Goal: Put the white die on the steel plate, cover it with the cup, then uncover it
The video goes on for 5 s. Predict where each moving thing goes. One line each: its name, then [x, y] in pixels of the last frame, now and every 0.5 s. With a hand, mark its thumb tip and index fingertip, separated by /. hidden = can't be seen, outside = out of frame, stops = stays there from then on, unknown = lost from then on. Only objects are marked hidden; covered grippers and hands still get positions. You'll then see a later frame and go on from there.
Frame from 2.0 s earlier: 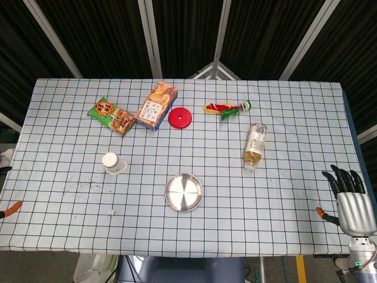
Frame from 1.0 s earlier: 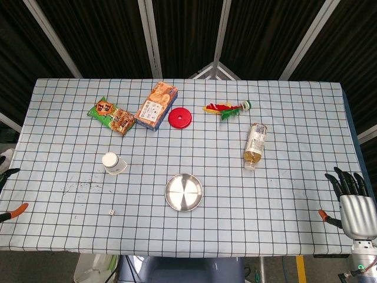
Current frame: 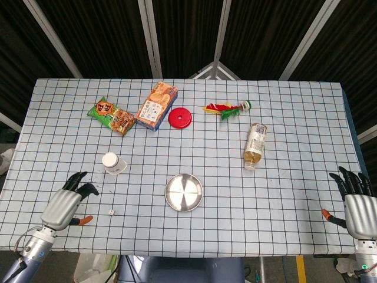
small white die: [112, 212] [112, 212] [112, 212] [112, 212] [112, 212] [112, 212] [112, 212] [112, 213] [114, 211] [130, 201] [161, 190]
left robot hand: [92, 217]/[98, 194] [108, 219]/[114, 199] [108, 220]/[113, 203] [110, 219]/[114, 205] [109, 218]/[113, 205] [111, 216]/[114, 206] [111, 215]/[114, 208] [112, 216]/[114, 209] [114, 214]/[116, 208] [129, 204]/[131, 198] [160, 193]/[163, 187]
right robot hand: [322, 209]/[330, 173] [326, 209]/[336, 173] [328, 209]/[338, 172] [328, 208]/[339, 172] [328, 208]/[340, 172] [329, 208]/[341, 172] [330, 208]/[342, 172] [330, 207]/[343, 171] [330, 207]/[343, 171] [330, 207]/[344, 171] [334, 206]/[349, 170]

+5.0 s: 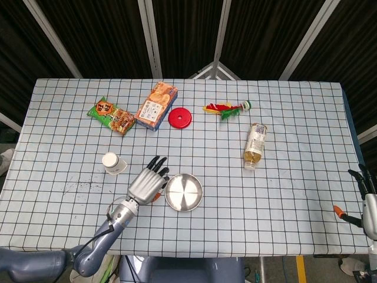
small white die: [161, 190] [181, 191] stops
left robot hand: [160, 193]/[163, 187] [178, 193]/[183, 186] [174, 196]/[191, 168] [149, 179]/[161, 150] [106, 165]/[111, 135] [107, 166]/[112, 133] [109, 170]/[114, 143] [111, 171]/[116, 149] [113, 168]/[119, 151] [112, 170]/[118, 154] [108, 170]/[113, 154]

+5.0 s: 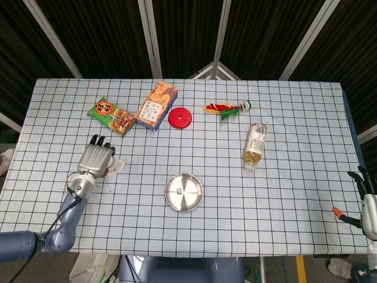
white paper cup: [111, 165] [111, 165] [111, 165] [111, 165] [111, 165] [112, 166] [112, 166] [122, 162] [156, 168] [176, 181] [182, 186]
left robot hand: [108, 170]/[113, 154] [109, 173]/[115, 153] [107, 176]/[113, 152] [105, 176]/[112, 151] [105, 172]/[111, 152] [108, 171]/[114, 153] [110, 170]/[115, 154] [118, 166]/[123, 150] [150, 172]/[159, 156] [173, 185]/[184, 168] [178, 189]/[192, 174]
right robot hand: [333, 208]/[348, 172] [335, 209]/[351, 173] [335, 209]/[351, 173] [335, 209]/[351, 173] [335, 208]/[350, 173] [334, 209]/[350, 173] [335, 209]/[351, 173] [336, 209]/[353, 173] [340, 209]/[359, 174] [343, 209]/[364, 175] [344, 209]/[365, 175]

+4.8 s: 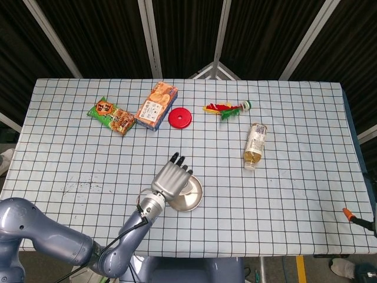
white paper cup: [181, 185] [183, 187] [185, 189] [187, 194] [186, 191] [188, 191] [191, 195] [190, 191] [190, 185] [197, 195] [193, 193]
left robot hand: [178, 188]/[191, 173] [179, 191]/[193, 176] [181, 193]/[195, 179] [187, 201]/[197, 186] [185, 200]/[197, 184] [186, 199]/[199, 184] [188, 202]/[201, 188] [188, 197]/[198, 183] [187, 192]/[199, 178] [194, 200]/[205, 188] [191, 199]/[201, 186]

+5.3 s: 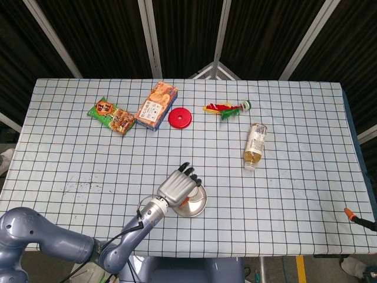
white paper cup: [190, 192] [193, 192] [196, 200] [189, 190] [189, 196] [189, 198] [169, 179] [120, 146] [110, 153] [119, 162] [118, 162]
left robot hand: [188, 198]/[199, 185] [191, 199]/[202, 186] [194, 206]/[204, 193] [188, 199]/[199, 186] [191, 204]/[201, 193] [193, 206]/[200, 196] [174, 186]/[179, 175] [123, 152]/[126, 140] [113, 157]/[115, 146] [114, 166]/[120, 143] [81, 177]/[84, 138]
right robot hand: [345, 209]/[365, 175] [344, 209]/[365, 175] [343, 208]/[364, 175] [343, 208]/[363, 175] [343, 209]/[364, 175] [342, 209]/[363, 175] [340, 209]/[360, 175] [338, 209]/[356, 175] [335, 209]/[352, 175] stops

